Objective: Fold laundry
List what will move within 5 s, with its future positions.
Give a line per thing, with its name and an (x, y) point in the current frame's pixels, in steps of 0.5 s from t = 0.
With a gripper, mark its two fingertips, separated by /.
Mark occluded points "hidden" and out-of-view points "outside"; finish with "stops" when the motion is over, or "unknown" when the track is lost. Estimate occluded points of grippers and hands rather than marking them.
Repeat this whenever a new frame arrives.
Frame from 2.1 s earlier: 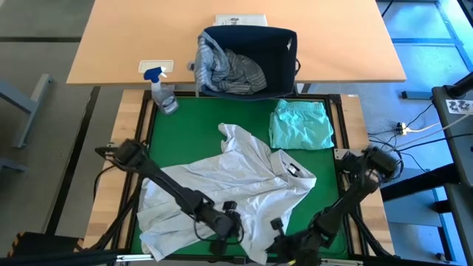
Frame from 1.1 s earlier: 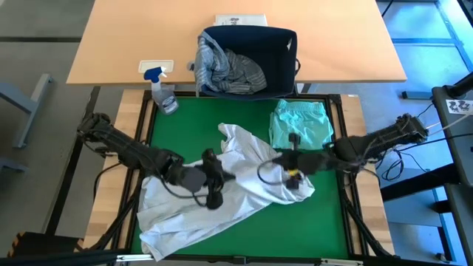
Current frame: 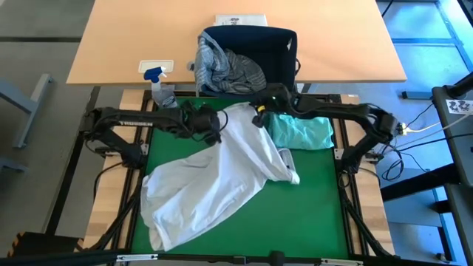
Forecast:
navy striped fabric basket: (248, 62) (246, 60) (246, 58) (252, 52) stops
blue-gray striped garment: (226, 68) (224, 67) (224, 63) (226, 52) stops
robot's left gripper: (208, 115)/(208, 116) (213, 116)/(214, 118) (210, 116)/(214, 122) (211, 124)/(214, 130) (206, 137)/(209, 143) (190, 176)/(193, 180) (175, 190)/(179, 194) (173, 199)/(176, 202) (165, 194)/(165, 194) (153, 169)/(153, 169) (152, 166)/(154, 169)
robot's right gripper: (251, 103)/(251, 103) (249, 102)/(249, 101) (249, 101)/(252, 95) (252, 101)/(254, 95) (255, 109)/(257, 102) (264, 133)/(264, 127) (264, 136)/(264, 130) (262, 135)/(263, 129) stops

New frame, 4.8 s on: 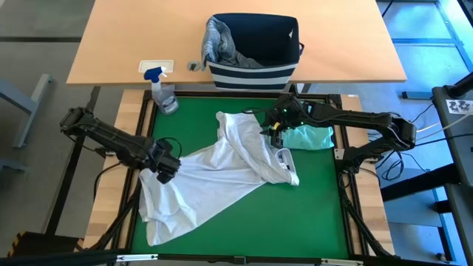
robot's left gripper: (155, 164)/(155, 165) (165, 175)/(170, 179) (179, 210)/(182, 214) (155, 228)/(159, 232) (152, 224)/(158, 227) (153, 231)/(153, 231) (135, 247)/(135, 247) (139, 248)/(142, 251) (141, 258)/(143, 262) (184, 220)/(186, 223) (175, 223)/(176, 226)
robot's right gripper: (260, 133)/(261, 127) (262, 137)/(263, 131) (268, 162)/(267, 156) (267, 162)/(267, 156) (265, 161)/(266, 156) (266, 162)/(267, 156) (271, 160)/(272, 154) (267, 157)/(268, 152) (262, 158)/(263, 152) (261, 160)/(262, 154) (267, 173)/(267, 167)

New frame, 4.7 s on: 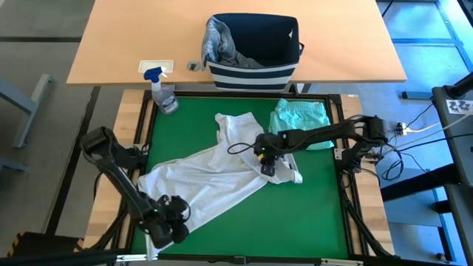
white collared shirt: (215, 180) (218, 185) (221, 190) stops
robot's left gripper: (184, 217)/(186, 220) (170, 221)/(171, 225) (164, 215)/(165, 219) (186, 201)/(188, 205) (175, 207)/(176, 211) (189, 195)/(191, 198) (225, 164)/(229, 170) (237, 146)/(242, 149) (241, 148)/(243, 150) (247, 142)/(248, 142) (244, 145)/(244, 146)
robot's right gripper: (261, 162)/(262, 156) (270, 185)/(270, 179) (271, 179)/(271, 173) (267, 176)/(268, 170) (282, 168)/(283, 162) (265, 157)/(267, 151) (267, 152)/(269, 142) (269, 147)/(269, 137) (268, 149)/(268, 139) (259, 152)/(259, 142) (255, 146)/(254, 136)

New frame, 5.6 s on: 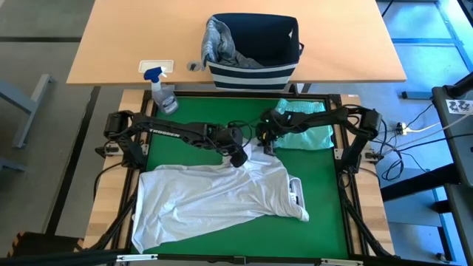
robot's left gripper: (240, 146)/(240, 146) (230, 147)/(230, 148) (227, 139)/(227, 140) (225, 140)/(228, 144) (226, 132)/(232, 137) (231, 130)/(234, 136) (233, 139)/(234, 144) (236, 140)/(236, 140) (237, 139)/(237, 139) (234, 141)/(235, 144) (229, 148)/(232, 155)
robot's right gripper: (258, 146)/(258, 140) (261, 135)/(261, 134) (264, 131)/(264, 130) (263, 131)/(264, 127) (262, 133)/(264, 123) (264, 135)/(266, 125) (261, 136)/(263, 127) (253, 139)/(254, 129) (252, 146)/(253, 137) stops

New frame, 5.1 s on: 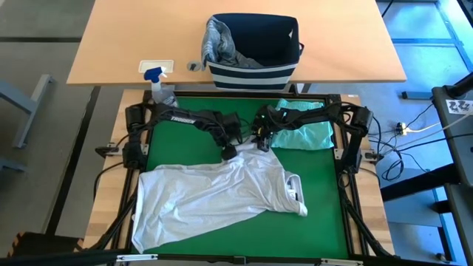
robot's left gripper: (230, 150)/(233, 157) (231, 156)/(231, 156) (229, 141)/(229, 142) (231, 133)/(231, 134) (234, 152)/(234, 152) (234, 168)/(234, 169) (236, 160)/(235, 167) (240, 163)/(241, 168) (239, 167)/(239, 171) (220, 163)/(221, 168) (192, 183)/(193, 188)
robot's right gripper: (253, 145)/(254, 139) (253, 144)/(254, 139) (255, 137)/(256, 137) (260, 124)/(260, 123) (262, 148)/(262, 147) (265, 157)/(266, 155) (263, 156)/(264, 147) (253, 154)/(255, 146) (264, 163)/(266, 155) (262, 165)/(264, 156) (272, 180)/(276, 172)

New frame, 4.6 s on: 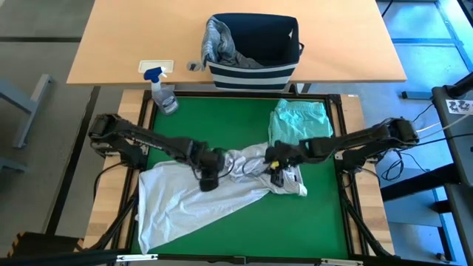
white collared shirt: (214, 188) (214, 188) (211, 188) (208, 187) (205, 187) (204, 188) (203, 189) (207, 188) (212, 183) (217, 177) (222, 173)
turquoise shorts: (301, 126) (301, 126) (301, 124) (300, 123) (300, 122) (298, 120) (294, 117) stops
robot's left gripper: (213, 168)/(214, 173) (190, 188)/(191, 192) (190, 211)/(191, 215) (196, 210)/(198, 214) (199, 201)/(202, 205) (183, 210)/(185, 214) (186, 217)/(189, 221) (199, 210)/(200, 214) (187, 201)/(188, 206) (180, 202)/(181, 207) (187, 193)/(188, 199)
robot's right gripper: (262, 172)/(264, 164) (273, 179)/(276, 171) (256, 166)/(257, 159) (251, 132)/(251, 127) (253, 135)/(254, 130) (267, 139)/(268, 134) (259, 109)/(261, 104) (252, 140)/(253, 135) (232, 162)/(233, 157) (249, 134)/(251, 130) (242, 163)/(243, 157)

